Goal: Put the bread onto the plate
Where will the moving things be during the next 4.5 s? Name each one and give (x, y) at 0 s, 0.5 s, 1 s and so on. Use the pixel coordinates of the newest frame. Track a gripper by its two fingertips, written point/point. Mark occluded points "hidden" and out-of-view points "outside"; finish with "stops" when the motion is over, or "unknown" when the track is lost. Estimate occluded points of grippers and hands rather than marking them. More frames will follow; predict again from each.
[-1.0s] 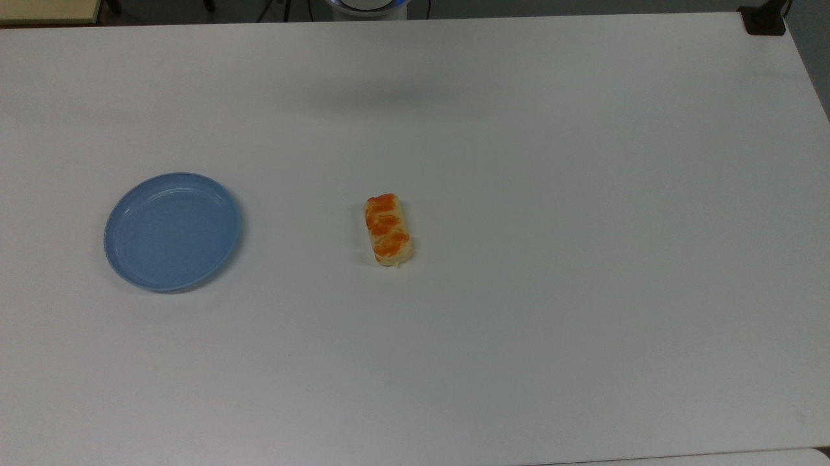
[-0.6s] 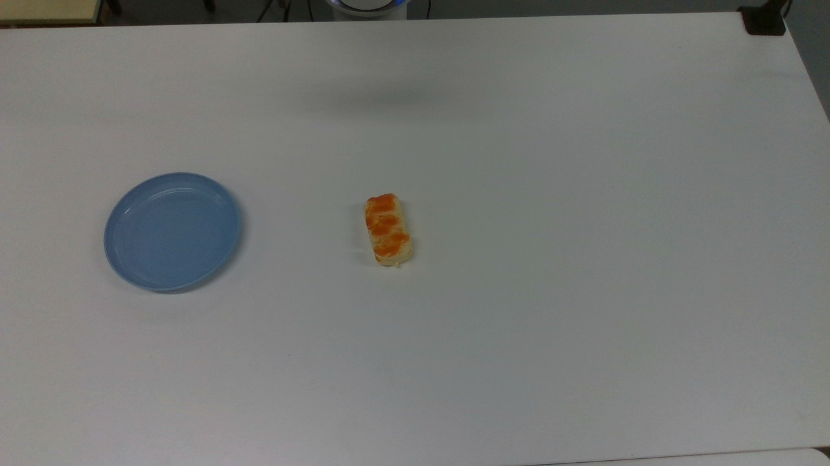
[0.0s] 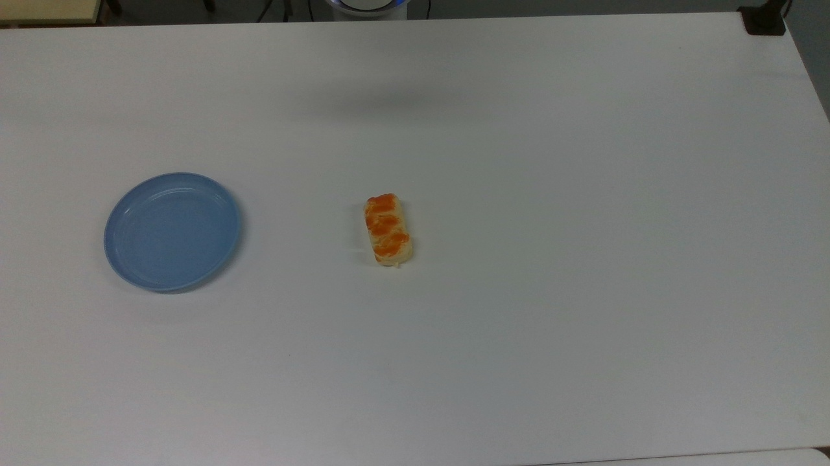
golden bread roll: (388, 230) (388, 230) (388, 230) (388, 230) (394, 233) (349, 195) (218, 171) (160, 206) (165, 234) (165, 234)
black two-finger gripper: outside (253, 67)/(329, 77) (347, 173)/(416, 172) (358, 219)/(420, 216) (375, 236)/(414, 231) (330, 195)/(371, 193) (197, 169)/(242, 173) (135, 201)/(187, 210) (142, 176)/(209, 192) (153, 105)/(226, 126)

